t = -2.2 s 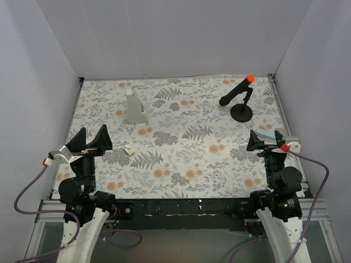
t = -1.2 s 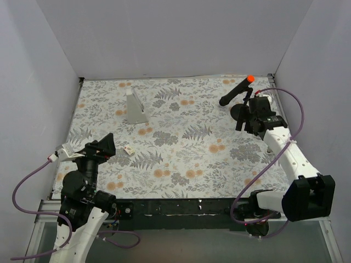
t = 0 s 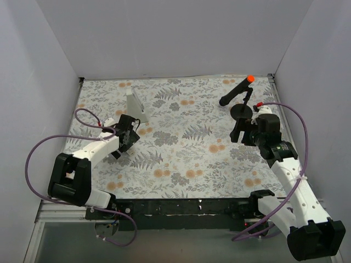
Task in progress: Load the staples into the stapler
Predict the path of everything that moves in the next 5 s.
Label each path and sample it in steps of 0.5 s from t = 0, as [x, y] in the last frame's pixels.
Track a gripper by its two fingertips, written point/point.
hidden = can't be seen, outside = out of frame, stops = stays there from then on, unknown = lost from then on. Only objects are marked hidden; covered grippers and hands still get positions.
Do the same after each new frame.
small white staple box: [129, 150] [129, 150] [129, 150] [130, 150] hidden [184, 159] stops
robot's left gripper: [119, 154]/[132, 141] [122, 154]/[132, 144] [125, 152]/[130, 146] [135, 152]/[140, 149] [171, 154]/[178, 154] [178, 162]/[185, 167] [171, 157]/[186, 165] [169, 159]/[186, 167] [163, 156]/[180, 163] [164, 154]/[183, 158] [167, 157]/[184, 155]
robot's right gripper: [231, 134]/[249, 136] [231, 134]/[248, 136] [231, 135]/[248, 136] [229, 136]/[246, 136] [225, 138]/[240, 138] [216, 148]/[229, 145] [212, 153]/[223, 151] [207, 156]/[217, 153] [203, 157]/[212, 155] [197, 160]/[203, 160] [192, 162]/[196, 163]

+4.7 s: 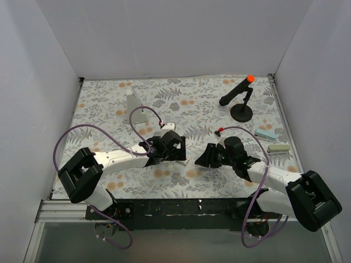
robot's left gripper: [165, 153]/[184, 154] [169, 158]/[186, 156] [174, 158]/[188, 156] [175, 160]/[187, 158] [175, 161]/[185, 159] [175, 158]/[185, 156] [173, 153]/[183, 151] [176, 155]/[182, 154] [176, 159]/[180, 157] stops
robot's right gripper: [195, 162]/[200, 162] [190, 164]/[193, 165] [189, 162]/[192, 163] [188, 162]/[191, 163] [188, 161]/[191, 162] [189, 161]/[191, 161] [189, 160]/[191, 161] stops

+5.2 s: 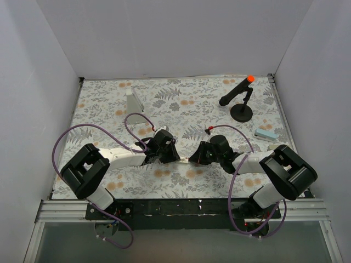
robot's left gripper: [176, 159]/[179, 158] [168, 151]/[184, 152] [164, 154]/[180, 153] [170, 159]/[180, 155] [175, 160]/[181, 157] [177, 160]/[181, 158] [177, 161]/[181, 159] [178, 161]/[180, 159] [179, 161]/[180, 161] [178, 162]/[179, 161] [176, 163]/[177, 163]

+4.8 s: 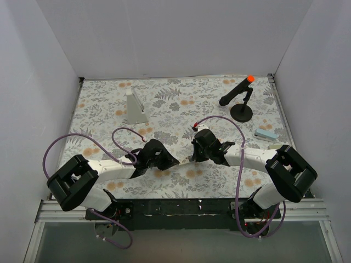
small white staple box: [183, 162] [180, 164] [181, 165] [183, 170] stops
inner tray of staples: [189, 159] [190, 159] [191, 160] [195, 161] stops
beige stapler: [279, 148] [279, 148] [279, 148] [279, 148] hidden hidden [279, 148] [279, 148] [269, 145] [235, 132] [195, 139]
robot's left gripper: [178, 162]/[178, 161] [174, 165]/[175, 164] [175, 166]/[176, 166] [178, 171]/[179, 171] [167, 163]/[181, 156] [142, 119]/[163, 118] [123, 126]/[145, 126] [121, 124]/[143, 124] [123, 124]/[145, 124] [137, 126]/[158, 134] [160, 136]/[172, 156]
robot's right gripper: [194, 156]/[194, 156] [195, 156]/[195, 156] [198, 156]/[198, 156] [203, 158]/[203, 158] [202, 154]/[218, 151] [248, 127]/[266, 134] [269, 135]/[283, 147] [270, 146]/[278, 154] [267, 148]/[272, 153] [232, 136]/[238, 136] [196, 148]/[199, 143]

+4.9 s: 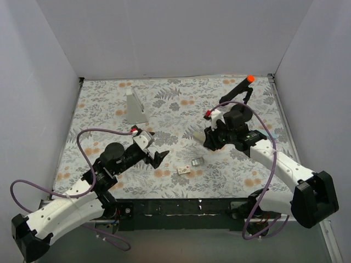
beige stapler: [203, 139] [172, 141] [171, 146] [171, 150] [171, 150] [171, 150] [171, 150] [171, 150] [171, 150] [173, 149] [177, 148]
robot's left gripper: [155, 133]/[169, 151] [163, 141]/[172, 162] [164, 145]/[173, 164] [164, 142]/[175, 160] [170, 136]/[176, 154] [178, 139]/[180, 155] [179, 143]/[180, 155] [180, 144]/[180, 153] [179, 147]/[180, 152] [183, 139]/[184, 145] [183, 142]/[184, 149]
robot's right gripper: [204, 144]/[208, 141] [177, 145]/[177, 140] [175, 152]/[175, 147] [189, 142]/[195, 130] [205, 144]/[217, 134] [210, 143]/[222, 135] [210, 143]/[223, 135] [210, 143]/[223, 135] [209, 144]/[222, 136] [198, 155]/[206, 141] [189, 154]/[191, 138]

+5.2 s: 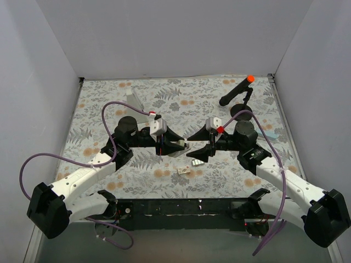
robot's left gripper: [184, 141]/[185, 148] [185, 141]/[185, 147] [184, 141]/[185, 147] [176, 136]/[177, 142] [158, 135]/[159, 140] [139, 132]/[138, 132] [151, 104]/[160, 118] [179, 133]/[181, 152] [183, 140]/[183, 153] [183, 145]/[182, 157] [186, 149]/[186, 156]
robot's right gripper: [186, 154]/[187, 139] [184, 151]/[184, 142] [185, 149]/[185, 142] [190, 147]/[191, 140] [195, 148]/[196, 141] [197, 151]/[198, 145] [195, 149]/[196, 143] [195, 152]/[195, 145] stops

